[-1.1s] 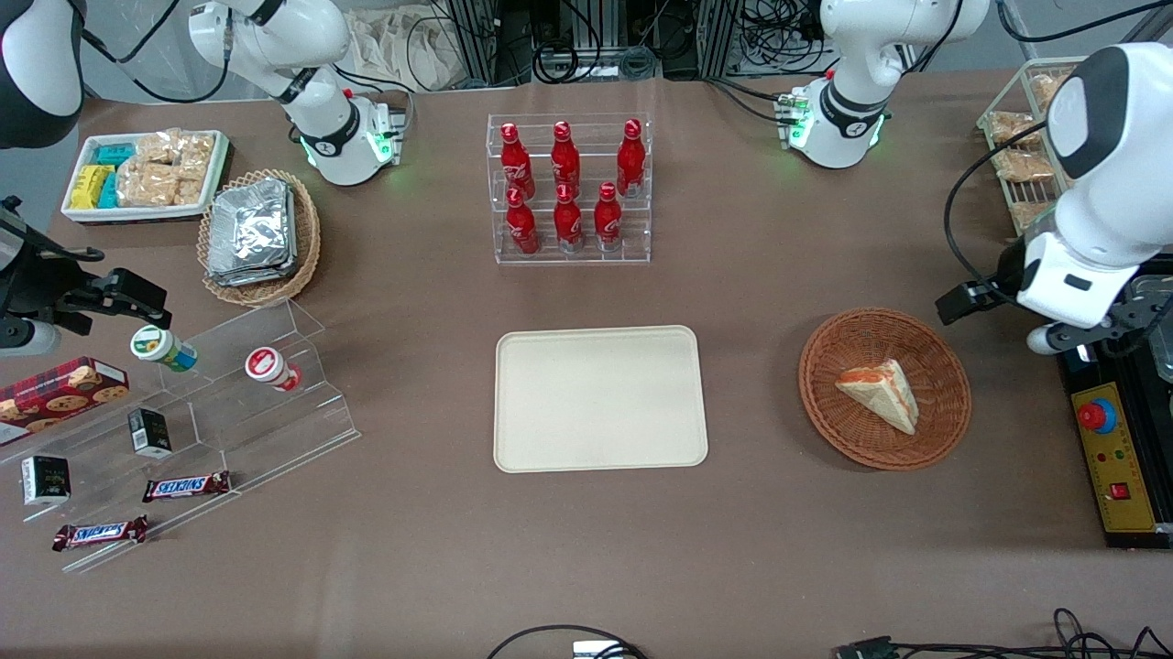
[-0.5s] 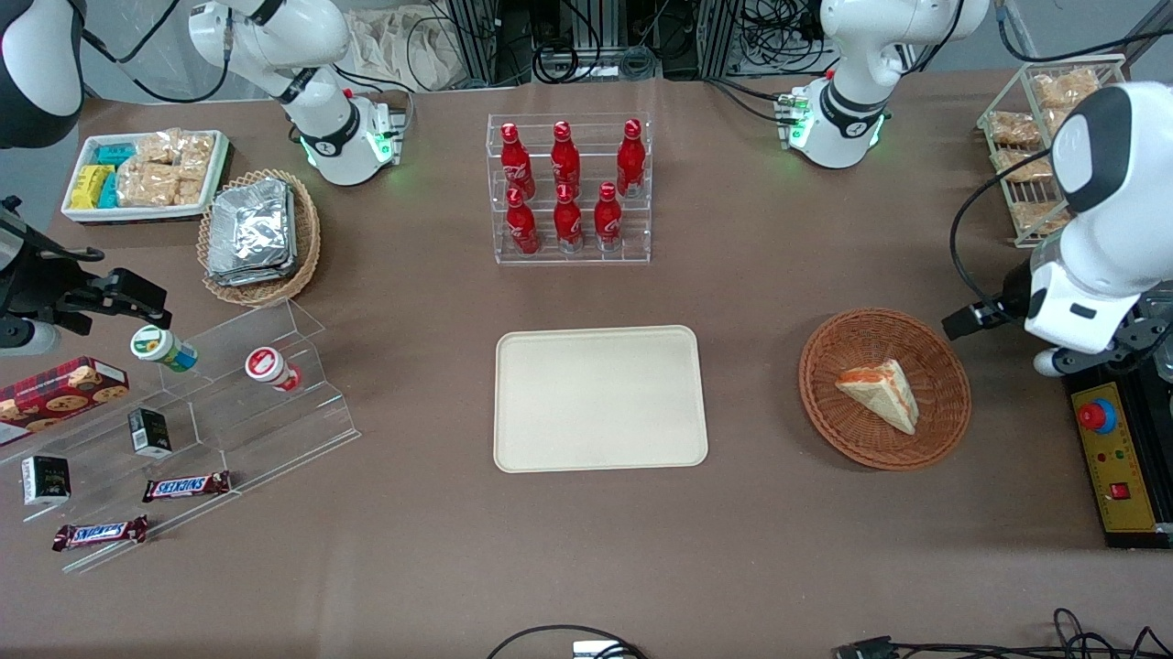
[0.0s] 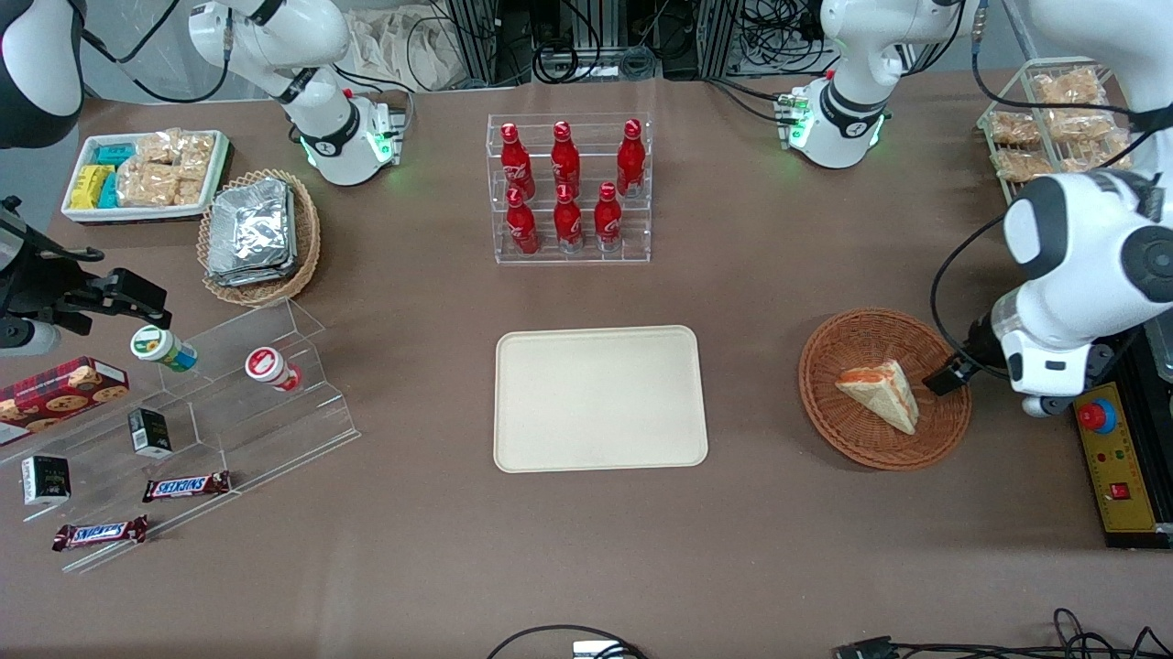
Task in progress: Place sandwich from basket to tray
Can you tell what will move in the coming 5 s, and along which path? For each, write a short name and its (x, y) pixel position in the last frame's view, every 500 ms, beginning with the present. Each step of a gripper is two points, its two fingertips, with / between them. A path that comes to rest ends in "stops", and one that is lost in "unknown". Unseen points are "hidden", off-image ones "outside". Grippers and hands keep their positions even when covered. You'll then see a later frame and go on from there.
triangular wrapped sandwich: (882, 392) (882, 392) (882, 392) (884, 393) (879, 396) (827, 390) hidden hidden (669, 401) stops
gripper: (929, 383)/(966, 347) (904, 396)/(933, 358) (883, 406)/(910, 370) (882, 403)/(896, 386) (902, 398)/(912, 391) (822, 389)/(834, 386) (723, 372)/(734, 372) (671, 392)/(681, 392) (654, 395)/(695, 395) (748, 354)/(806, 350) (886, 314)/(950, 301)

